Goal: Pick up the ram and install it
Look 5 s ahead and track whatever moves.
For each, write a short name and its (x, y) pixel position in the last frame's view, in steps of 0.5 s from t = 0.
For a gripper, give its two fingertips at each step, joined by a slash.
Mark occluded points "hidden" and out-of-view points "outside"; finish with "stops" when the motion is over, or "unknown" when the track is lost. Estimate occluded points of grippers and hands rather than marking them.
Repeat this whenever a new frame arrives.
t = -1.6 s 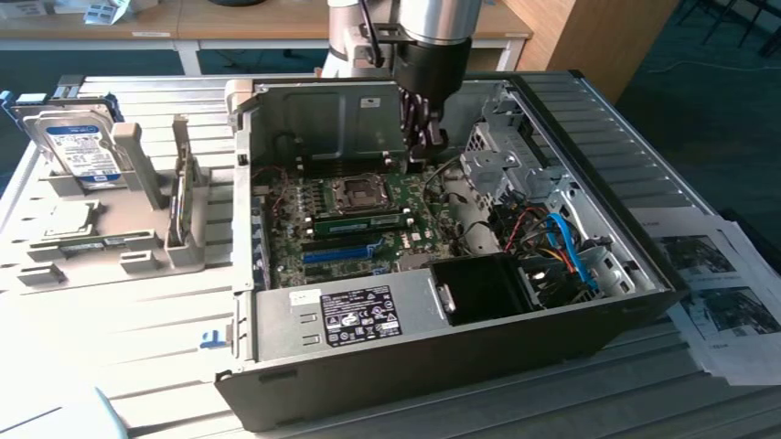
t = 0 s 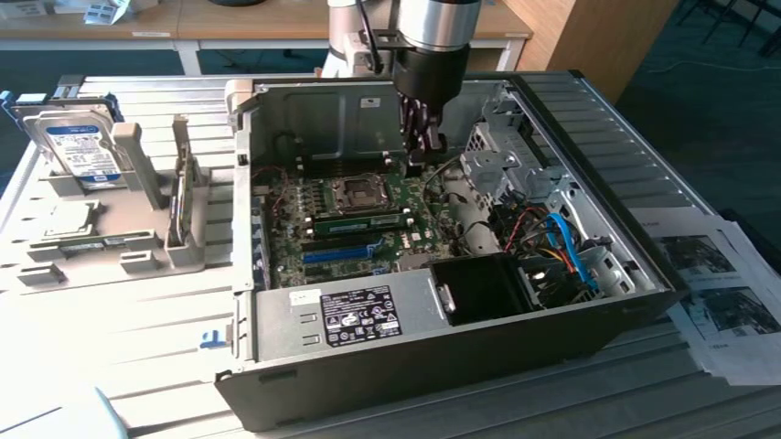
gripper: (435, 184)/(435, 185) (435, 186)/(435, 186) (434, 188)/(434, 188) (434, 189)/(434, 189) (433, 191)/(433, 191) (433, 193)/(433, 193) (433, 194)/(433, 194) (432, 196)/(432, 197) stops

